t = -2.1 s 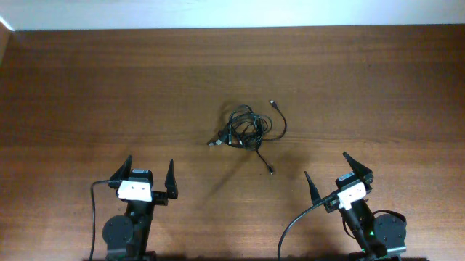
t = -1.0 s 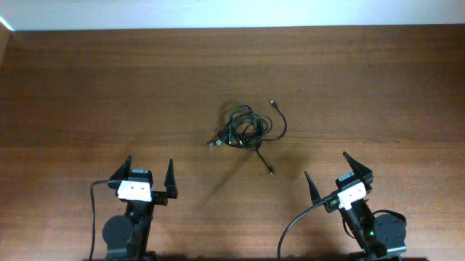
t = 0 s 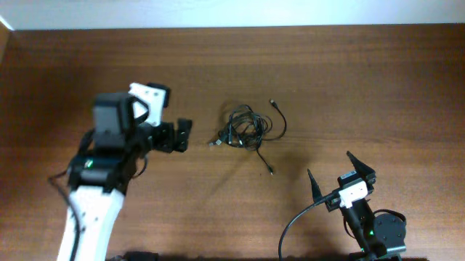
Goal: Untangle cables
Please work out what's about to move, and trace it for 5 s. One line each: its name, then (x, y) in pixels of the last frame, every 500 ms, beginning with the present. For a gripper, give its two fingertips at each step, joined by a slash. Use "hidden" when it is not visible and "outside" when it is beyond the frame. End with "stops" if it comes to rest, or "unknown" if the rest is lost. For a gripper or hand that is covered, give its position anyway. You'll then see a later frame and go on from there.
thick black USB cable: (247, 128) (247, 128) (247, 128) (235, 121) (231, 111) (202, 106) (188, 110) (233, 113) (247, 120) (260, 129) (271, 144)
black USB cable: (245, 130) (245, 130) (245, 130) (236, 122) (231, 113) (202, 108) (188, 113) (235, 116) (252, 122) (265, 132) (274, 145)
thin black cable: (253, 135) (253, 135) (253, 135) (244, 126) (238, 114) (206, 110) (190, 115) (239, 119) (257, 125) (272, 134) (279, 148)
robot's left gripper: (152, 116)/(188, 124) (200, 96)/(230, 108) (255, 112)/(265, 123) (235, 95)/(235, 95) (225, 78)/(225, 78) (222, 75)/(222, 75) (158, 80)/(158, 80) (214, 77)/(214, 77) (197, 97)/(197, 97) (203, 110)/(204, 110) (240, 109)/(250, 119)
robot's right gripper: (309, 169)/(346, 153) (311, 150)/(346, 123) (296, 126)/(327, 112) (297, 116)/(324, 115) (246, 107)/(262, 112) (253, 110)/(253, 110) (341, 112)/(341, 112) (227, 96)/(242, 103) (267, 103)/(267, 103) (290, 115)/(290, 115) (323, 88)/(354, 102)

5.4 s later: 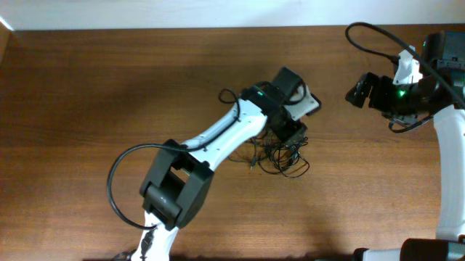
thick black USB cable: (280, 154) (274, 132) (264, 91) (257, 107) (250, 127) (247, 132) (246, 133) (244, 100) (247, 86) (243, 87) (241, 111)
black USB cable: (280, 155) (275, 133) (264, 93) (253, 108) (241, 128) (238, 135) (237, 136) (239, 104) (245, 92) (242, 95) (238, 116)
thin black cable: (285, 158) (277, 138) (263, 100) (255, 114) (249, 131) (246, 136) (246, 137) (248, 108) (260, 95) (276, 103) (282, 133)
robot's left gripper: (290, 123)/(301, 135) (289, 132)/(289, 132) (268, 68)/(268, 68) (225, 58)/(225, 58) (156, 90)/(156, 90) (196, 95)/(209, 102) (238, 126)/(249, 133) (247, 88)/(247, 88) (255, 89)/(255, 89) (210, 58)/(210, 58) (170, 73)/(170, 73)
robot's right gripper: (347, 96)/(381, 111) (347, 104)/(381, 116) (300, 95)/(325, 99) (298, 91)/(298, 91) (361, 126)/(361, 126) (308, 102)/(340, 113) (309, 105)/(341, 114) (293, 92)/(313, 98) (257, 73)/(285, 75) (297, 94)/(297, 94) (301, 120)/(301, 120)

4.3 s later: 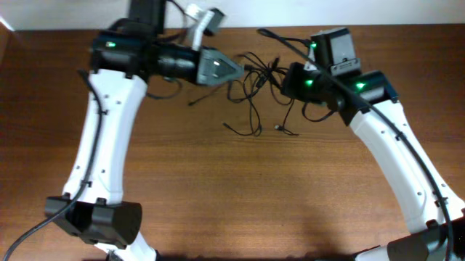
thick black USB cable: (251, 83) (236, 100) (252, 133) (258, 140) (260, 139) (261, 138) (276, 109) (273, 80) (250, 79) (228, 101) (218, 88)
black USB cable: (251, 91) (234, 106) (246, 137) (251, 144) (253, 145) (254, 143) (273, 115) (275, 90) (256, 91) (228, 119) (217, 109)
thin black cable: (270, 93) (284, 124) (279, 152) (278, 158) (278, 158) (278, 156) (285, 125) (285, 104) (269, 112) (237, 136) (226, 126)
robot's left gripper: (245, 73)/(245, 73) (169, 63)/(169, 63) (187, 94)/(221, 96) (253, 144)/(262, 151) (263, 150)/(268, 160) (253, 160)/(258, 171) (286, 82)/(286, 82) (265, 29)/(265, 29) outside (226, 46)/(226, 46) (210, 18)/(210, 18)
robot's right gripper: (284, 81)/(284, 81) (305, 120)/(305, 120) (274, 117)/(301, 120) (333, 105)/(362, 116) (332, 107)/(362, 116) (332, 107)/(362, 116) (318, 97)/(341, 105) (308, 92)/(309, 93) (300, 110)/(300, 110) (272, 108)/(293, 108) (231, 87)/(245, 86)

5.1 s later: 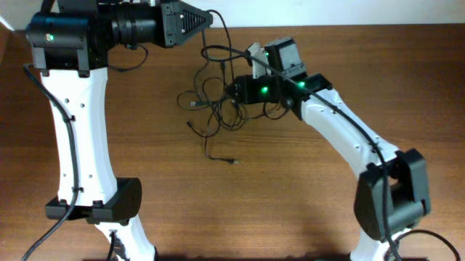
thick black USB cable: (217, 83) (217, 75) (243, 87) (276, 85) (320, 61) (330, 57) (331, 58) (331, 58) (332, 58) (243, 76) (175, 103)
black USB cable: (216, 105) (216, 93) (237, 120) (251, 138) (255, 141) (256, 141) (256, 141) (256, 141) (256, 134) (249, 116) (242, 120)
thin black cable: (225, 122) (225, 112) (244, 133) (259, 148) (268, 155) (270, 156) (270, 156) (270, 156) (270, 157) (260, 149) (260, 148)
robot's left gripper: (211, 19)/(211, 19) (208, 18)/(208, 18) (150, 41)/(176, 37) (211, 59)/(231, 77) (249, 74)/(260, 96) (279, 106)/(285, 126) (279, 115)/(284, 134) (277, 108)/(283, 118) (270, 102)/(270, 102) (228, 40)/(228, 40) (207, 36)/(207, 36)
robot's right gripper: (227, 90)/(239, 88) (218, 68)/(223, 67) (261, 98)/(261, 98) (273, 115)/(273, 115) (358, 37)/(358, 37) (354, 48)/(354, 48) (353, 49)/(353, 49) (353, 50)/(353, 50) (358, 56)/(358, 56) (334, 93)/(366, 106) (266, 106)/(295, 105)

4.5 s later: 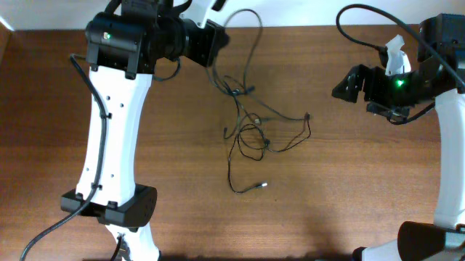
thick black USB cable: (243, 76) (175, 103) (106, 129) (65, 148) (63, 155) (61, 161) (54, 162) stops
black USB cable: (249, 116) (242, 120) (235, 125) (231, 128) stops
robot's left gripper: (228, 40)/(228, 40) (207, 36)/(207, 36) outside (11, 158)/(11, 158) (35, 206)/(43, 170) (29, 143)/(46, 104) (185, 96)/(218, 103) (216, 112)/(235, 109) (224, 122)/(237, 120) (229, 120)/(234, 119) (234, 122)/(234, 122)
robot's right gripper: (334, 93)/(366, 106) (266, 106)/(295, 105) (263, 105)/(292, 107) (263, 105)/(292, 106) (263, 104)/(291, 104) (263, 104)/(291, 103) (264, 111)/(292, 111) (264, 111)/(292, 111) (264, 111)/(292, 111) (264, 111)/(292, 111) (272, 112)/(300, 113)

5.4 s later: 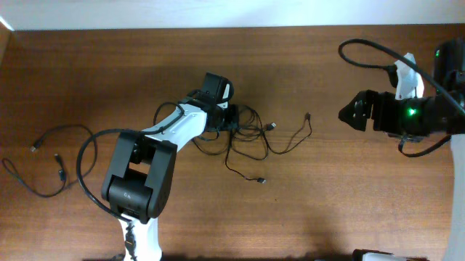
black USB cable: (230, 128) (231, 125) (220, 106) (207, 86) (195, 70) (187, 73) (201, 85) (228, 110) (237, 124) (244, 121) (245, 121)
thin black cable: (259, 146) (259, 149) (259, 151) (258, 152) (257, 154) (257, 154) (250, 133) (253, 125) (260, 136) (266, 153) (267, 157)
robot's left gripper: (234, 122)/(234, 122) (238, 122)/(238, 122) (237, 97)/(237, 97) (214, 40)/(214, 40) (152, 22)/(152, 22) (148, 25)/(148, 25) (175, 54)/(175, 54) (229, 83)/(230, 84) (245, 89)/(247, 97) (246, 89)/(247, 98) (257, 100)/(257, 112)
robot's right gripper: (340, 115)/(375, 124) (320, 138)/(348, 148) (319, 135)/(347, 144) (318, 133)/(345, 142) (261, 110)/(286, 119) (222, 103)/(231, 111) (232, 87)/(232, 87) (237, 93)/(237, 93) (245, 85)/(245, 85) (251, 80)/(251, 80) (254, 77)/(254, 77)

